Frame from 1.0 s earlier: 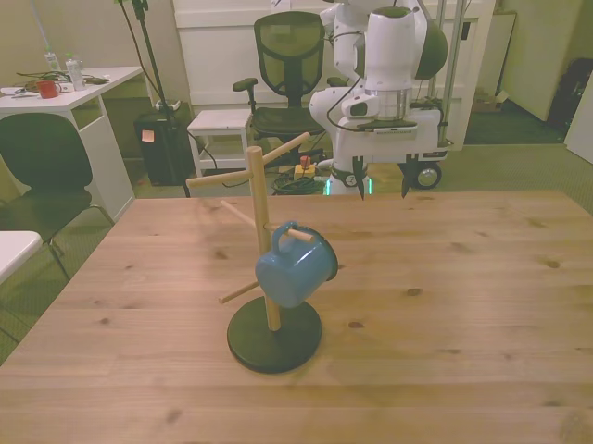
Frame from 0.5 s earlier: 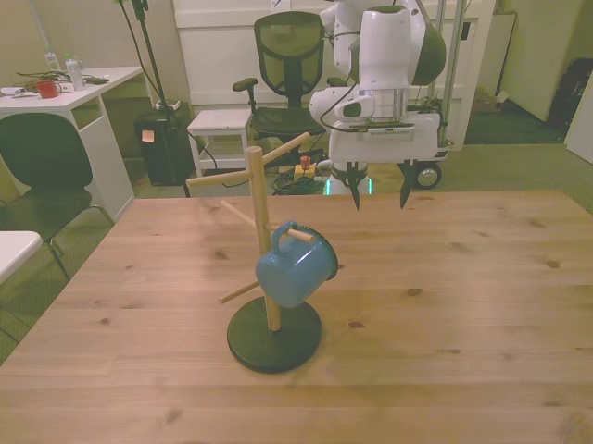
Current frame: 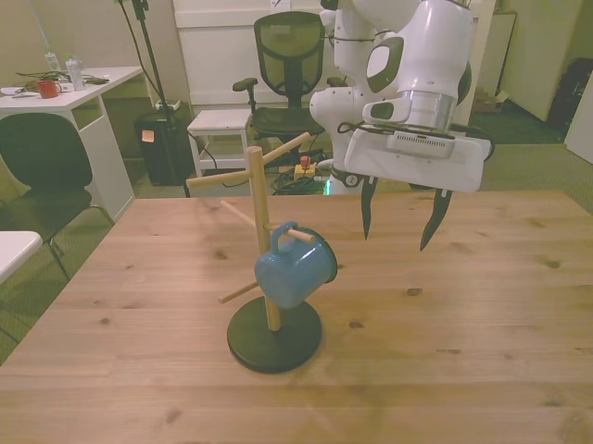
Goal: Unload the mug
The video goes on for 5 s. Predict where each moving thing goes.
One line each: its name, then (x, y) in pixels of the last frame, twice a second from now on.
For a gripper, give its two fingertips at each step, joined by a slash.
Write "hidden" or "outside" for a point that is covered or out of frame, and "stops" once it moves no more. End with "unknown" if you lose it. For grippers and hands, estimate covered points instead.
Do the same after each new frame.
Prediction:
blue mug: (296, 265) (296, 265) (296, 265) (296, 265) (296, 265) (297, 265) (297, 264) (300, 260) (295, 266) (297, 259) (300, 252)
gripper: (370, 233)/(420, 242) (383, 245)/(437, 262) (371, 246)/(426, 272) (365, 250)/(418, 279) (358, 249)/(409, 285) (327, 252)/(372, 289) (294, 249)/(334, 288) (286, 251)/(326, 291) (296, 258)/(323, 284) (310, 267)/(321, 277) (323, 269)/(324, 269)

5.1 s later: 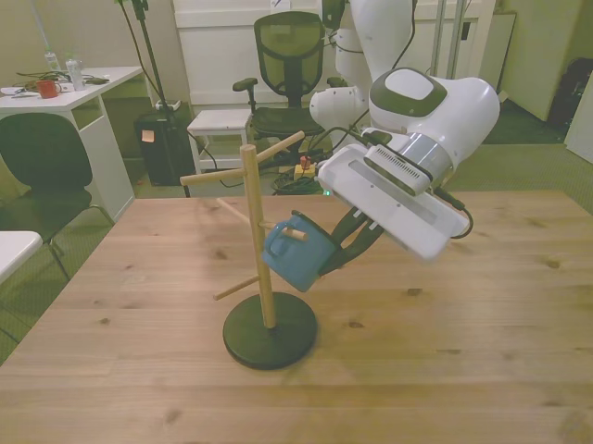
blue mug: (300, 251) (308, 243) (309, 249) (330, 268) (420, 281) (458, 241) (429, 217) (394, 225) (373, 242) (369, 246) (368, 247)
gripper: (325, 268)/(325, 268) (335, 256)/(335, 256) (333, 266)/(333, 266) (356, 286)/(356, 286) (465, 305)/(465, 305) (501, 232)/(501, 232) (430, 208)/(430, 208) (414, 226)/(414, 226) (393, 244)/(393, 244) (389, 248)/(389, 248) (388, 250)/(388, 250)

